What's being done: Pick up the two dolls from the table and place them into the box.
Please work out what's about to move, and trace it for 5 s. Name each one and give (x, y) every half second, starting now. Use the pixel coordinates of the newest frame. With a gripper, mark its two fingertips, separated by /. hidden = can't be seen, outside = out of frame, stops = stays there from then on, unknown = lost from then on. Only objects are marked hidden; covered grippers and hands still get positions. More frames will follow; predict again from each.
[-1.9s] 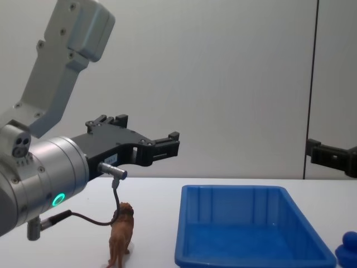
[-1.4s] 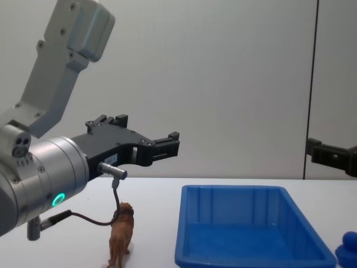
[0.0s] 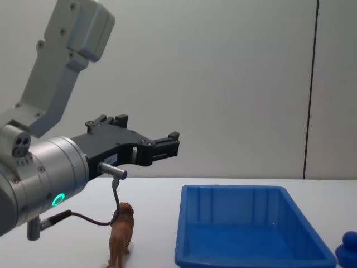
pink toy pig: hidden hidden hidden hidden hidden hidden (299, 171) (230, 240) (216, 253) stops
right gripper: outside outside outside outside outside outside (299, 174)/(314, 166) (265, 191)/(297, 176) (277, 196)/(316, 179) (319, 210)/(356, 194) (333, 235)/(356, 218)

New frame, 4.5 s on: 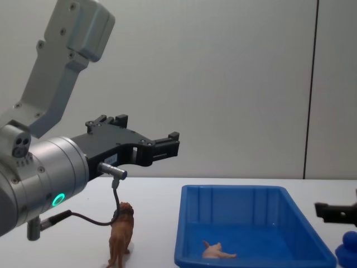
pink toy pig: (216, 253) (216, 253) (216, 253) (216, 253) (216, 253) (216, 253) (216, 253) (216, 253) (207, 253) stops
blue toy duck: (349, 252) (349, 252) (349, 250) (348, 249) (348, 247) (331, 195) (299, 161) (271, 162) (252, 247) (278, 243) (278, 243)
left gripper: (123, 121)/(175, 140) (123, 121)/(175, 140) (123, 121)/(175, 140) (123, 121)/(175, 140) (123, 121)/(175, 140) (123, 121)/(175, 140) (123, 121)/(175, 140) (123, 121)/(175, 140) (123, 121)/(175, 140) (123, 121)/(175, 140) (121, 128)/(172, 148)
right gripper: (319, 210)/(356, 194) (333, 235)/(356, 218) (333, 240)/(356, 226) (333, 246)/(355, 233) (332, 251)/(354, 241) (316, 200)/(338, 191) (285, 167)/(306, 159) (252, 168)/(282, 157) (255, 170)/(295, 153) (290, 170)/(331, 155) (310, 175)/(350, 161)

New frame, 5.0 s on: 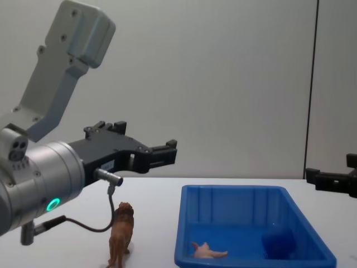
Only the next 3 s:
brown toy lion: (121, 234) (121, 234) (121, 234) (121, 234) (129, 223) (143, 203) (155, 187)
left gripper: (121, 128)/(172, 148) (103, 162)/(152, 182) (94, 196)/(141, 214) (97, 221)/(140, 237) (111, 220)/(146, 233) (128, 205)/(153, 216) (142, 194)/(159, 202)
right gripper: (310, 175)/(350, 161) (315, 177)/(355, 162) (318, 178)/(356, 163) stops

